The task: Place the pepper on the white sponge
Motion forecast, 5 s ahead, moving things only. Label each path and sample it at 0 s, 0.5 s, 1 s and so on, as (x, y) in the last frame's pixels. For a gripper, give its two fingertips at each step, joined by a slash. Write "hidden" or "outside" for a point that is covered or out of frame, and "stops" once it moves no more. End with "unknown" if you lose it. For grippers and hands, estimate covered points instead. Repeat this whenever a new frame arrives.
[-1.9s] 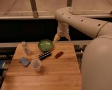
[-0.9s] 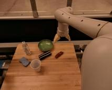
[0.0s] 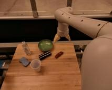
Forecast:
robot's right gripper: (56, 44)/(68, 41) (56, 44)/(68, 41) (52, 44)/(64, 42) (51, 48)/(63, 46) (53, 50)/(65, 49) (53, 50)/(64, 49) (52, 53)/(63, 53) (53, 54)/(63, 54) (54, 55)/(64, 55) (56, 56)/(61, 56) (58, 56)/(58, 56)

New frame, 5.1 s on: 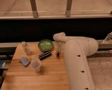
dark red pepper: (58, 54) (57, 51) (52, 46) (40, 47) (40, 47) (39, 48) (35, 50) (29, 53) (25, 57) (25, 59) (25, 60)
robot's right gripper: (58, 56)/(58, 56) (57, 53)/(58, 53) (52, 48)/(52, 48) (40, 48)/(41, 48) (40, 48)/(41, 48) (40, 48)/(41, 48) (36, 52)/(37, 52) (30, 56)/(30, 55) (25, 60)/(26, 60) (25, 61)/(26, 61) (26, 62)/(26, 62)

